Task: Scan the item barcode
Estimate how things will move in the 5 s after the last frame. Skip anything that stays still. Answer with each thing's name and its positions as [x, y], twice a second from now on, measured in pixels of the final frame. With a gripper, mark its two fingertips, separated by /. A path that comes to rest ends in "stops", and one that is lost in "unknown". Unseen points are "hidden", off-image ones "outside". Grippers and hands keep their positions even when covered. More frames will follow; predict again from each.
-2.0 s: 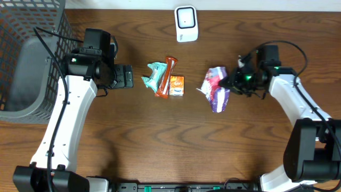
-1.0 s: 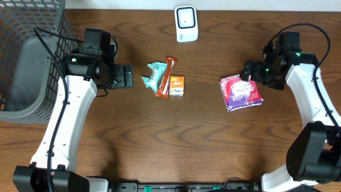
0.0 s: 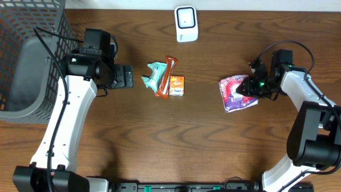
purple and pink packet: [238, 93] [221, 91] [219, 91] [219, 91] [217, 92] [216, 80] [204, 44] [193, 11] [191, 10] [252, 13] [298, 29]
right gripper: [237, 90]/[241, 93] [227, 85]/[230, 88] [226, 81]/[231, 87] [227, 76]/[233, 83] [218, 86]/[224, 89] [217, 78]/[220, 81] [206, 44]/[208, 47] [196, 12]/[196, 16] [196, 12]/[196, 16] [258, 12]/[259, 16] [302, 25]/[302, 29]

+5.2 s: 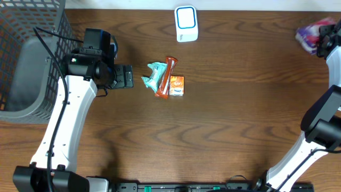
purple and pink packet: [316, 35] [321, 49] stops
small orange tissue pack: [176, 86] [176, 86] [176, 86] [176, 86] [176, 86] [176, 86] [176, 86] [176, 86] [176, 86] [179, 87] [183, 89]
right gripper: [320, 30]/[320, 35] [302, 19]/[308, 44] [250, 30]/[262, 45] [199, 64]/[208, 62] [186, 75]/[193, 75] [177, 83]/[181, 85] [179, 85]/[182, 86] [179, 86]/[182, 87] [176, 87]/[179, 88] [178, 88]/[181, 89] [184, 89]/[186, 91]

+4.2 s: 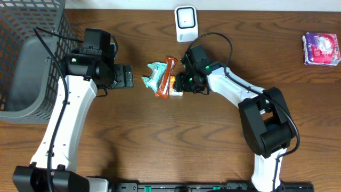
small orange tissue pack: [176, 86] [180, 88] [185, 89] [187, 90] [187, 90] [187, 90] [187, 90] [187, 90] [185, 87] [182, 85] [180, 83]
right gripper: [175, 87]/[178, 89] [180, 88]/[183, 90] [186, 90]/[188, 92] [188, 90]/[190, 92] [188, 90]/[190, 92] [188, 90]/[190, 92] [188, 90]/[190, 92] [188, 90]/[190, 92] [185, 88]/[187, 90] [183, 86]/[185, 87] [180, 84]/[182, 85]

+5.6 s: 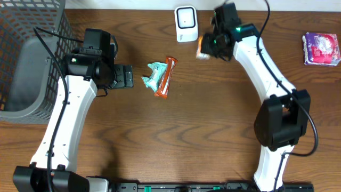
small orange tissue pack: [204, 47] hidden hidden [198, 16] [209, 22] hidden [323, 78] [319, 79] stops
right gripper: [202, 46]/[205, 49] [195, 17]/[198, 19] [190, 13]/[194, 14] [195, 14]/[199, 16] [244, 18]/[248, 20] [311, 39]/[315, 42] [315, 66]/[320, 72] [298, 47]/[308, 59] [251, 37]/[266, 46] [192, 51]/[199, 53] [168, 65]/[173, 65]

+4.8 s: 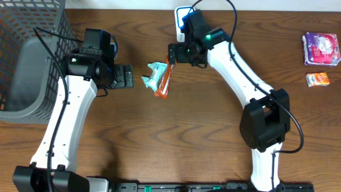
red-brown snack bar: [166, 77] [166, 77] [166, 77] [166, 77] [168, 77] [174, 77] [176, 77] [178, 77] [180, 77] [180, 77] [194, 77]
right gripper: [171, 62]/[175, 62] [163, 69]/[170, 69] [157, 75]/[166, 74] [160, 76]/[168, 76] [164, 78]/[171, 78] [171, 81]/[176, 81] [173, 80]/[178, 80] [175, 80]/[180, 79] [176, 79]/[181, 78] [177, 79]/[182, 77] [196, 77]/[198, 79]

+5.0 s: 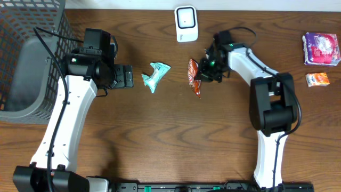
right gripper: [196, 77]/[198, 79] [199, 79]/[203, 83] [194, 81]/[202, 83] [189, 83]/[201, 83] [182, 83]/[201, 80] [182, 83]/[201, 79] [187, 82]/[201, 80] [192, 82]/[201, 80] [195, 81]/[201, 80] [198, 80]/[202, 79] [194, 77]/[198, 78]

